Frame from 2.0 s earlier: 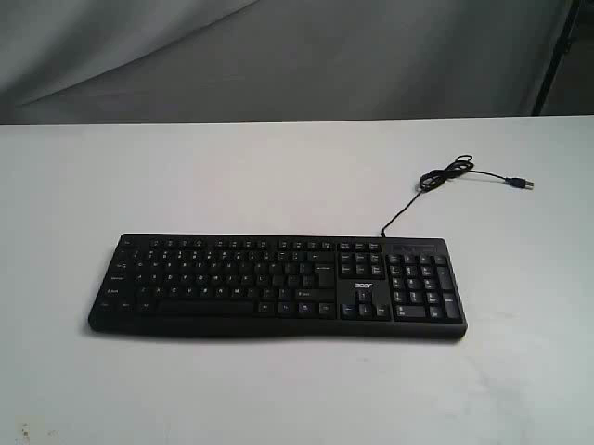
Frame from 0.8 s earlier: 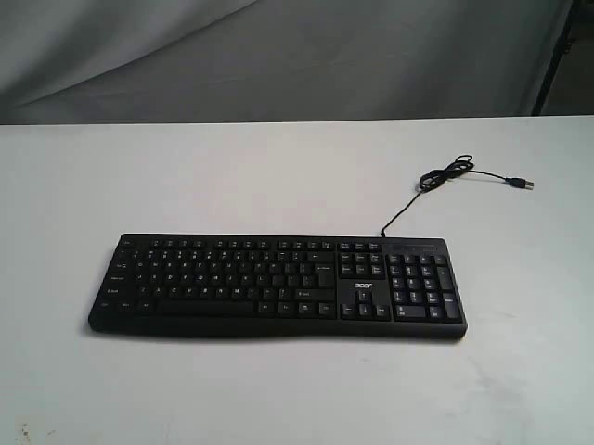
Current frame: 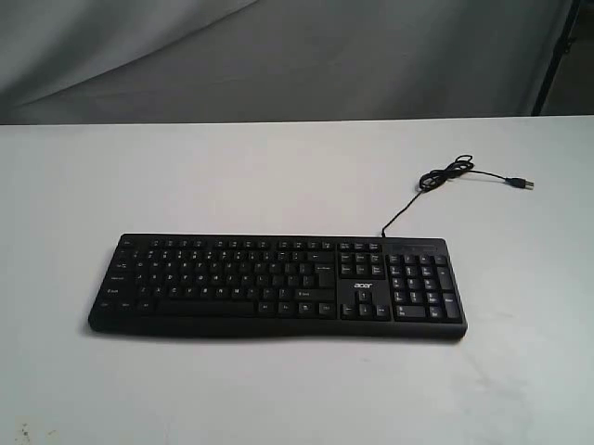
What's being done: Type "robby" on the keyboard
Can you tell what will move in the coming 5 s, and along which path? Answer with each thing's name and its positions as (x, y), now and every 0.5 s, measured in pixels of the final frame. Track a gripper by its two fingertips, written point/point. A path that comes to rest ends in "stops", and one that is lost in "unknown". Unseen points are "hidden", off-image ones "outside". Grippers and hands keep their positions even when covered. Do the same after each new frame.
robot's right gripper: outside outside (532, 236)/(532, 236) (330, 213)/(330, 213) (226, 230)/(226, 230) (183, 242)/(183, 242) (178, 251)/(178, 251) stops

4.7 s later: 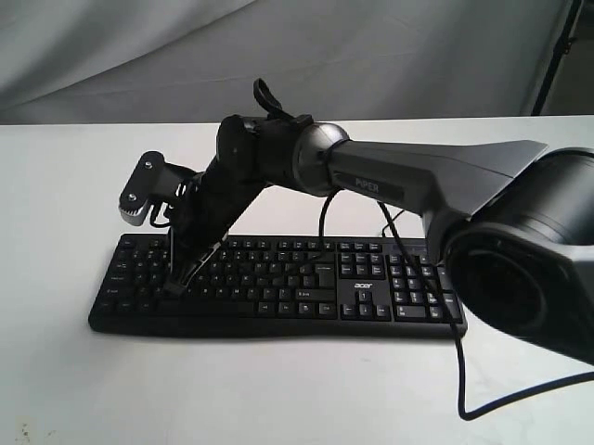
robot's right gripper: (175, 256)/(175, 256) (180, 254)/(180, 254) (181, 259)/(181, 259) (178, 256)/(178, 256) (178, 256)/(178, 256) (177, 261)/(177, 261) (178, 263)/(178, 263) (178, 262)/(178, 262) (186, 255)/(186, 255) (238, 256)/(238, 256) (244, 248)/(244, 248)

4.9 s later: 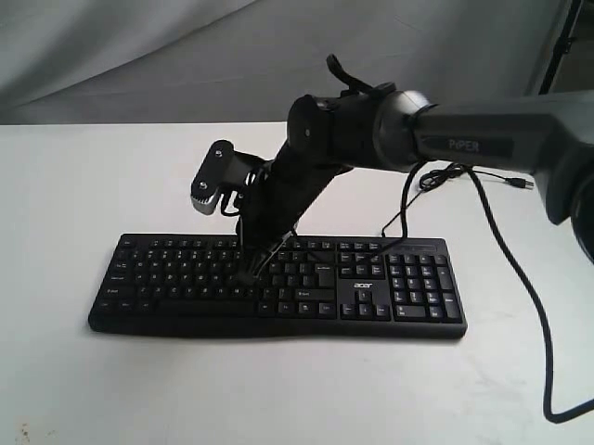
robot's right gripper: (244, 248)/(244, 248) (247, 247)/(247, 247) (262, 257)/(262, 257) (253, 257)/(253, 257) (253, 258)/(253, 258) (253, 265)/(253, 265) (247, 253)/(247, 253) (196, 278)/(196, 278) (189, 281)/(189, 281) (195, 279)/(195, 279) (197, 281)/(197, 281)

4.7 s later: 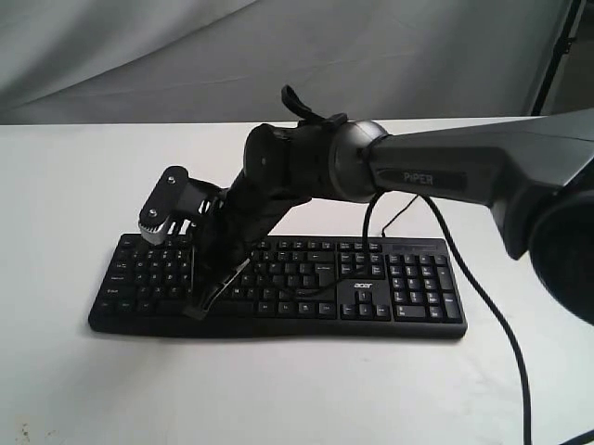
robot's right gripper: (196, 279)/(196, 279) (198, 284)/(198, 284) (199, 289)/(199, 289) (195, 278)/(195, 278) (198, 289)/(198, 289) (194, 270)/(194, 270) (205, 259)/(205, 259) (200, 255)/(200, 255) (207, 258)/(207, 258) (207, 258)/(207, 258) (209, 263)/(209, 263)

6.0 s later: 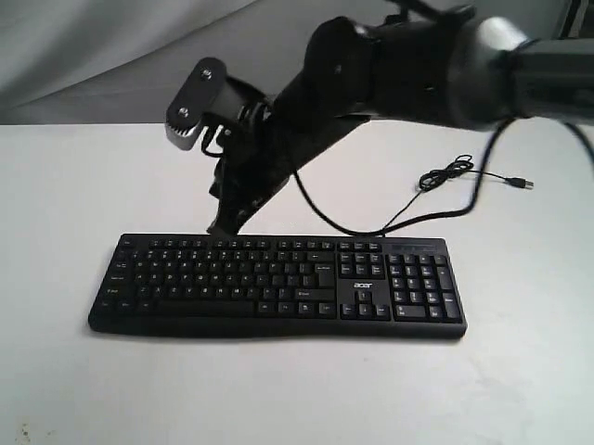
robot's right gripper: (219, 196)/(219, 196) (337, 175)/(337, 175) (400, 209)/(400, 209) (555, 212)/(555, 212) outside outside outside outside outside outside outside

